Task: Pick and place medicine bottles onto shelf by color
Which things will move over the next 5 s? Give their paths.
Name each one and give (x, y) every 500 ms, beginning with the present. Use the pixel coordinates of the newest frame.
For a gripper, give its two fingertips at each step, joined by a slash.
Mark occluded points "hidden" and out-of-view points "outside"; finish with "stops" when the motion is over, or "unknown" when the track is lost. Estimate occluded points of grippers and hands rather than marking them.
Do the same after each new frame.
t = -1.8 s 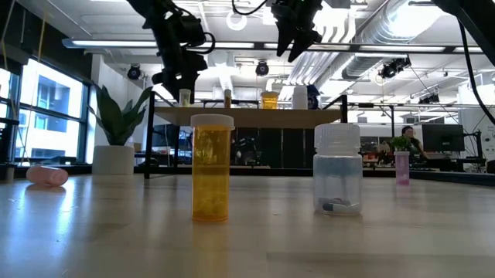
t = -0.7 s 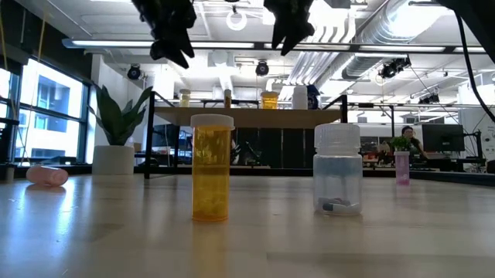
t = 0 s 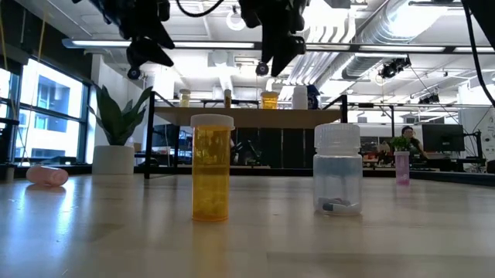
clear pill bottle with white cap: (337, 169) (337, 169) (337, 169) (337, 169) (334, 166) (304, 134) (234, 58) (239, 45) (258, 67) (269, 81) (271, 87)
robot's left gripper: (172, 64)/(173, 48) (169, 64)/(169, 49) (169, 65)/(168, 50) (169, 65)/(168, 49) (169, 65)/(168, 50) (169, 65)/(168, 50) (169, 66)/(168, 51) (176, 63)/(176, 49) (181, 61)/(185, 53) stops
robot's right gripper: (266, 64)/(274, 77) (317, 61)/(308, 86) (347, 73)/(325, 101) (341, 130)/(324, 145) (336, 142)/(326, 152) (298, 108)/(298, 121) (232, 35)/(238, 48) (237, 28)/(243, 37) (257, 61)/(263, 66) (265, 72)/(269, 77) (268, 80)/(270, 85)

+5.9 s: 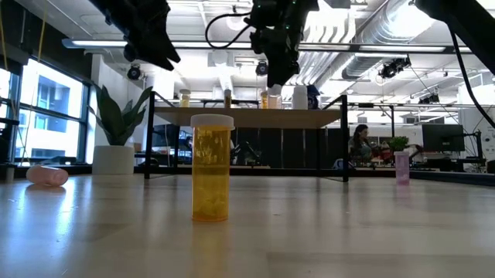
robot's left gripper: (173, 69)/(179, 62) (160, 78)/(169, 67) (134, 80)/(143, 68) (87, 74)/(103, 58) (29, 91)/(61, 81) outside/(8, 117) outside outside outside outside outside
robot's right gripper: (269, 88)/(274, 93) (266, 87)/(273, 94) (261, 74)/(270, 79) (260, 70)/(269, 75) (263, 70)/(270, 75) (263, 71)/(269, 75) stops

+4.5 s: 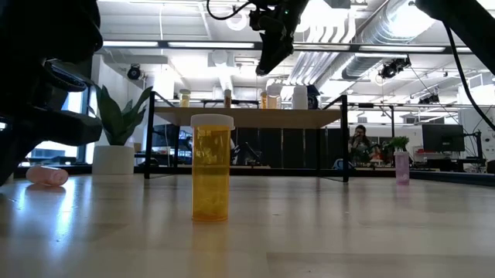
small pale green pill bottle: hidden (2, 178) (11, 172) (50, 127) (104, 70) (150, 31) (177, 12) (193, 8) (202, 6) (207, 5) (207, 5)
robot's left gripper: outside outside outside (33, 145)/(39, 144) (115, 72)/(120, 65) (154, 43)/(156, 35) (183, 20)/(185, 12) (199, 12)/(201, 6) (209, 10)/(212, 4) (213, 3)/outside (212, 4)/outside
robot's right gripper: (261, 70)/(265, 73) (261, 70)/(266, 74) (260, 68)/(265, 72) (257, 55)/(259, 65) (254, 29)/(253, 46) outside/(223, 17) outside outside outside outside/(211, 2) outside

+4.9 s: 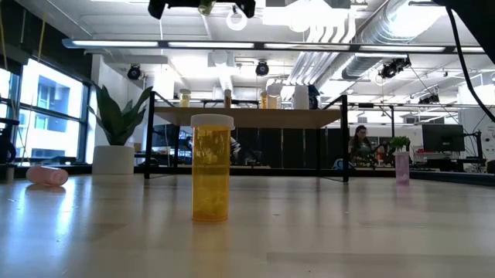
small pale green pill bottle: (207, 5) (207, 5) (207, 5) (207, 5) (207, 6) (207, 6) (225, 26) (239, 52) (241, 76) (244, 90) (247, 101)
robot's left gripper: (212, 4)/outside (212, 4)/outside (212, 4)/outside (212, 5)/outside (212, 5)/outside (210, 8)/outside (201, 17)/(214, 6) (198, 27)/(211, 19) (197, 32)/(210, 25) (191, 24)/(204, 15) (184, 13)/(196, 4)
robot's right gripper: outside outside outside outside outside outside (223, 17)/(224, 23) (240, 40)/(242, 44) (238, 67)/(240, 71) (240, 92)/(243, 95) (243, 100)/(246, 102)

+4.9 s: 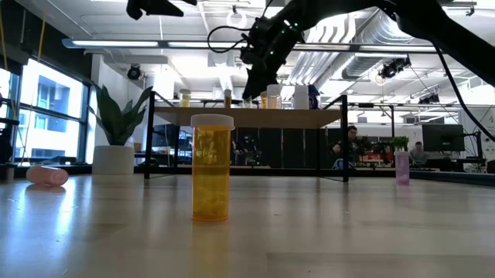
robot's left gripper: (184, 14)/(197, 5) (184, 13)/(196, 4) (183, 16)/(195, 8) (182, 20)/(194, 12) (180, 23)/(192, 17) (176, 27)/(187, 22) (166, 9)/(175, 1) (167, 7)/outside (168, 7)/outside (167, 8)/outside (172, 15)/(176, 4)
robot's right gripper: (243, 98)/(246, 100) (245, 103)/(247, 105) (247, 104)/(250, 106) (245, 99)/(251, 103) (242, 93)/(248, 98) (247, 66)/(253, 72) (252, 23)/(258, 34) (275, 5)/(282, 15) (318, 9)/(321, 16) (372, 24)/(378, 33) (417, 48)/(429, 58)

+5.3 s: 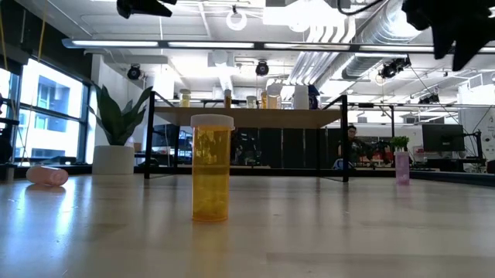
white medicine bottle: hidden hidden hidden hidden hidden hidden (346, 68) (326, 51) (324, 54) (322, 73) (321, 84)
robot's left gripper: (172, 14)/(176, 4) (172, 14)/(176, 4) (173, 13)/(177, 3) (172, 14)/(176, 5) (170, 15)/(176, 7) (171, 14)/(176, 7) (167, 27)/(169, 19) (168, 42)/(173, 33) (171, 49)/(176, 41) stops
robot's right gripper: (440, 61)/(456, 71) (485, 95)/outside (493, 125)/outside outside outside (430, 104)/(446, 110) (341, 58)/(352, 66) (320, 42)/(327, 48) (323, 41)/(329, 46) (318, 67)/(323, 70) (317, 86)/(322, 89)

